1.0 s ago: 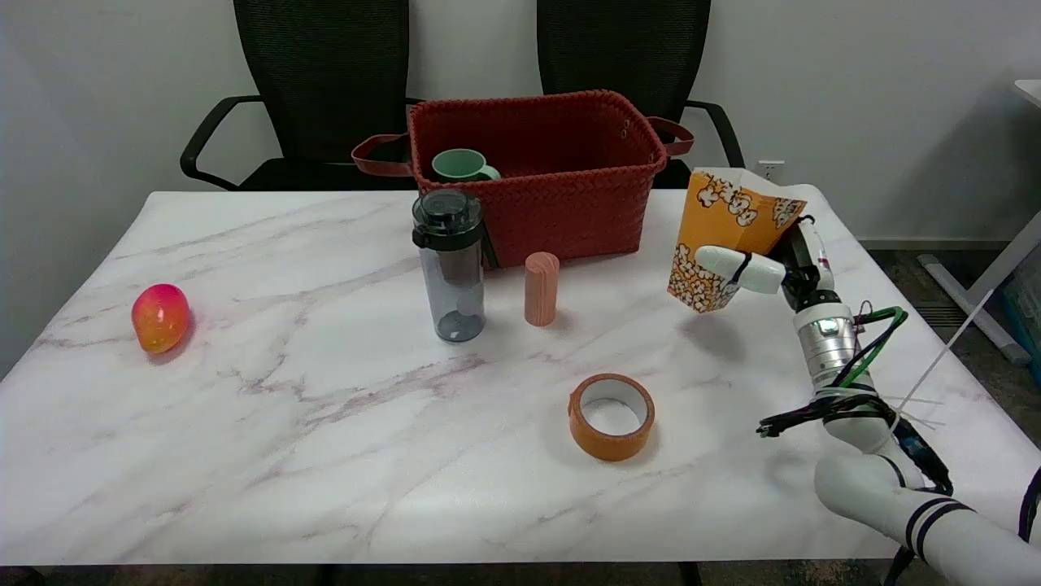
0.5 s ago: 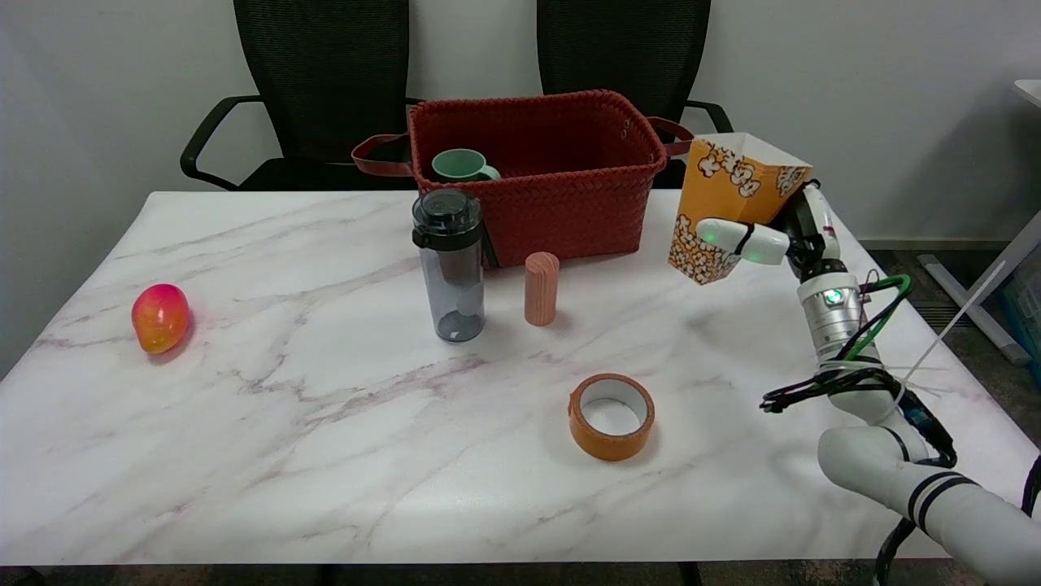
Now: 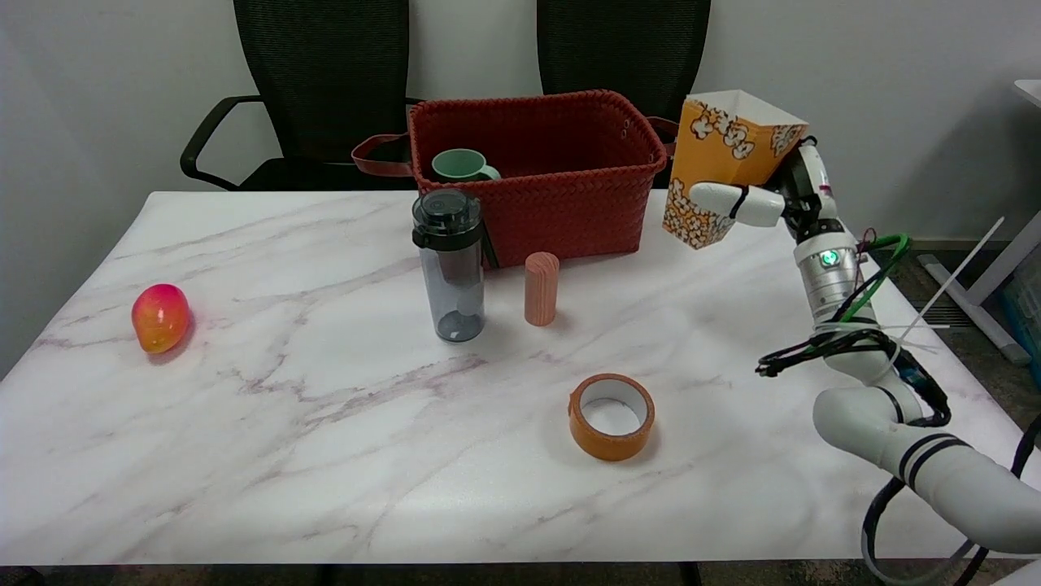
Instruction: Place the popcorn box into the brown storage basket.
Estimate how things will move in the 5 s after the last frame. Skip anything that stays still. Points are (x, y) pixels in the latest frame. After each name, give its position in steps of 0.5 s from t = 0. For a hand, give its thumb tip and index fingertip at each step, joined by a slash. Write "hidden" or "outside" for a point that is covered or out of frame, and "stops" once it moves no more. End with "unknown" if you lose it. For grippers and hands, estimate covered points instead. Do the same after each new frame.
orange popcorn box: (727, 164) (716, 117) (664, 92) (613, 66) (571, 56) (542, 70) (513, 84) (497, 99) (500, 116) (492, 166) (490, 181)
white robot hand: (695, 194)/(760, 138) (682, 146)/(747, 90) (632, 116)/(692, 59) (583, 85)/(638, 29) (542, 73)/(592, 16) (514, 90)/(560, 27) (485, 107)/(527, 39) (469, 120)/(507, 47) (470, 126)/(506, 51) (470, 127)/(518, 43) (482, 107)/(533, 25)

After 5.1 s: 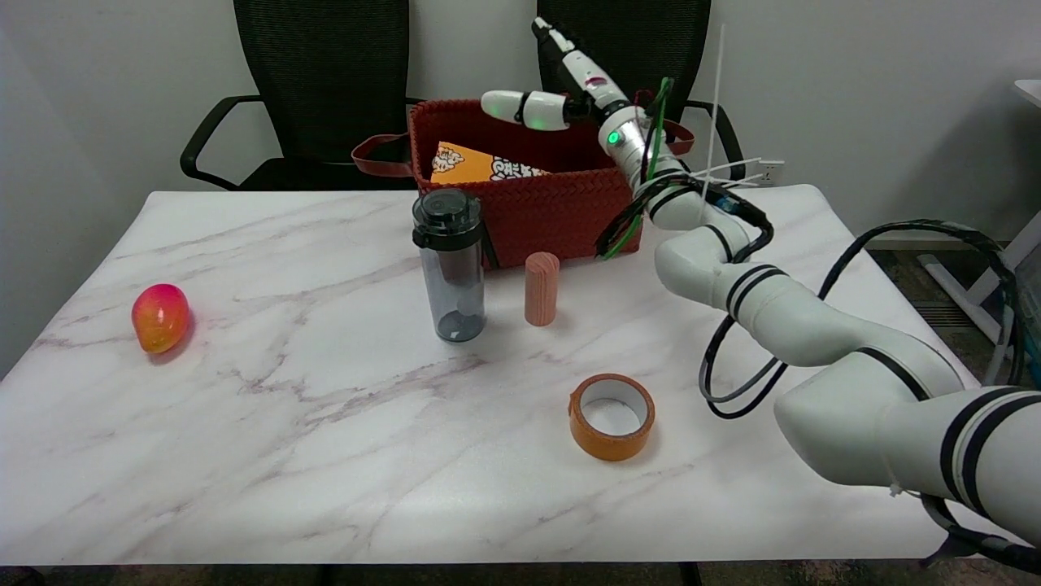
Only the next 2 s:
white robot hand: (485, 103)/(537, 21) (593, 83)/(654, 11) (701, 63)/(771, 0) (778, 75)/(860, 15) (804, 90)/(890, 26)

